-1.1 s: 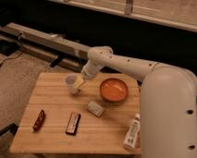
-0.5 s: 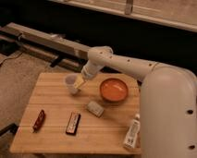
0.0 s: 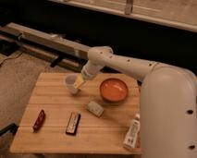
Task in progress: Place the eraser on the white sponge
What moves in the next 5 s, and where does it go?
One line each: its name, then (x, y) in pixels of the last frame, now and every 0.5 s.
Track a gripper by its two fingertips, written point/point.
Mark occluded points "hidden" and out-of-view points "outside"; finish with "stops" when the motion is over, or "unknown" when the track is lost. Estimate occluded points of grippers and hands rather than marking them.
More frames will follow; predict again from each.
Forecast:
robot's right gripper: (75, 90)/(89, 82) (75, 90)/(89, 82) (74, 90)/(88, 82) (68, 99)/(84, 87) (62, 116)/(80, 102) (60, 126)/(78, 113) (61, 128)/(78, 115) (62, 130)/(79, 117) (63, 131)/(79, 118) (63, 131)/(78, 119) (68, 127)/(73, 123)

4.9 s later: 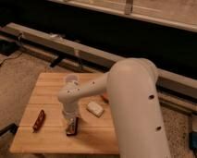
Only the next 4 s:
black whiteboard eraser: (73, 124) (72, 126) (74, 121) (79, 112) (88, 111) (94, 109) (95, 108) (96, 106) (98, 103)
robot's right gripper: (67, 128)/(74, 122) (70, 125)/(71, 125) (69, 121)/(70, 120) (79, 107)/(80, 106) (89, 106)/(90, 106) (92, 108)/(94, 108) (89, 109)/(99, 104) (88, 107)/(100, 100) (89, 107)/(101, 99)

